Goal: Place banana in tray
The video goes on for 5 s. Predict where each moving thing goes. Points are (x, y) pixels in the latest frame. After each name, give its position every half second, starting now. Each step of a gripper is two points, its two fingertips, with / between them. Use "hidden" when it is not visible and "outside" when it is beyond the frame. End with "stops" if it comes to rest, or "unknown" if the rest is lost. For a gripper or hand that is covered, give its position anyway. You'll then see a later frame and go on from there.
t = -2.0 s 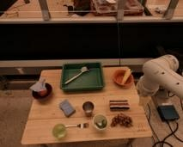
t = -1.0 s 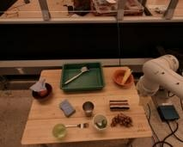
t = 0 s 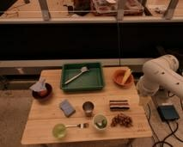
robot's right gripper: (141, 104)/(136, 88) (141, 104)/(136, 88) (141, 102)/(137, 85) (139, 85)/(135, 69) (138, 80)/(134, 64) (138, 80)/(132, 65) (135, 78)/(126, 65) (133, 76)/(123, 65) (133, 77)/(122, 68) (132, 79)/(121, 70) (132, 80)/(120, 72)

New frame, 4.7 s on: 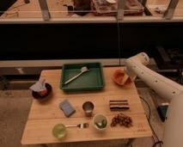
yellow banana: (126, 76) (126, 76) (126, 76) (126, 76) (126, 76) (126, 76) (126, 76) (126, 77) (126, 77) (125, 76) (121, 73)
robot's right gripper: (132, 79)/(121, 71) (131, 80)/(120, 72) (131, 80)/(120, 72) (131, 79)/(120, 72) (131, 80)/(120, 72) (130, 79)/(120, 73) (129, 79)/(119, 74) (128, 81)/(118, 76) (126, 81)/(120, 78) (126, 80)/(121, 77) (126, 76)/(121, 73)

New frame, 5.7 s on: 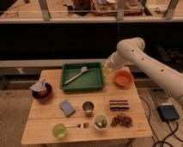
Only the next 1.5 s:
yellow banana: (106, 70) (99, 75) (94, 75) (91, 76)
robot's right gripper: (111, 72)/(105, 70) (102, 76)/(96, 74) (96, 77)/(91, 75) (96, 78)/(85, 74)

